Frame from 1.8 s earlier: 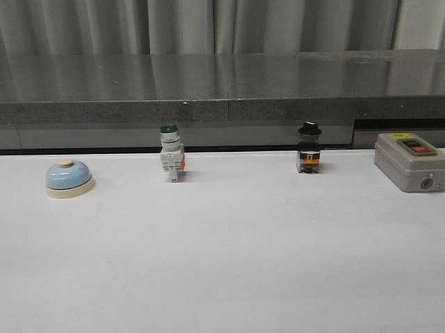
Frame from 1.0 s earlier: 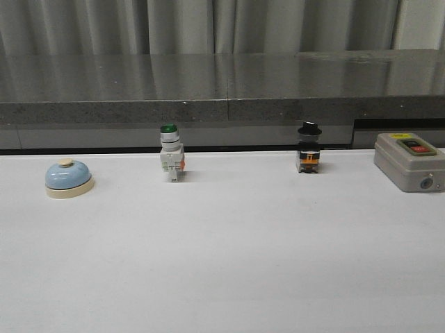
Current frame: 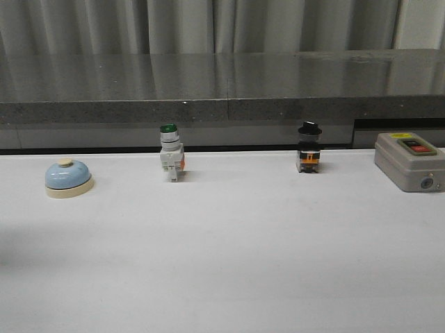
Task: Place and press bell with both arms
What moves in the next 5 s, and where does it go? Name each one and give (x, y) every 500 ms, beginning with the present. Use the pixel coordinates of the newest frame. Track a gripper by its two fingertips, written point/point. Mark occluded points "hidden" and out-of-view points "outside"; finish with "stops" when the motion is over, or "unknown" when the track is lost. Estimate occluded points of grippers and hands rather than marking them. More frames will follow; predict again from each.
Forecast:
blue bell with cream base: (69, 178) (69, 178) (69, 178) (69, 178) (90, 155) (111, 131) (155, 121) (190, 172) (218, 213) stops
robot's left gripper: outside outside (33, 113)/(83, 114) (45, 169)/(92, 171) (45, 190)/(86, 193) (53, 169)/(85, 171) (148, 129)/(179, 135) (207, 206)/(238, 221) (204, 221)/(244, 243) (204, 164)/(252, 181) (58, 47)/(111, 48)

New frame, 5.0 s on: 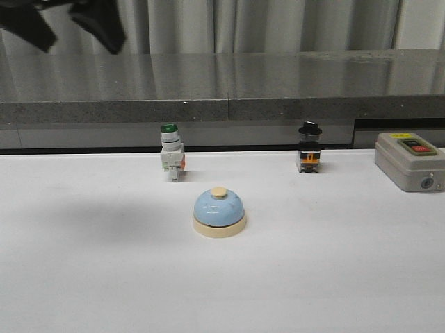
robot's left gripper: (58, 47)/(111, 48) outside outside stops

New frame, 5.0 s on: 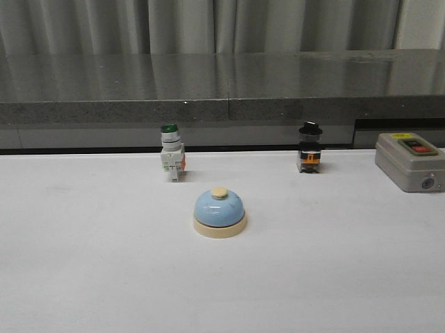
robot's right gripper: outside outside (277, 143)/(277, 143) (221, 175)/(221, 175) (221, 190)/(221, 190) (261, 79)/(261, 79) outside outside stops

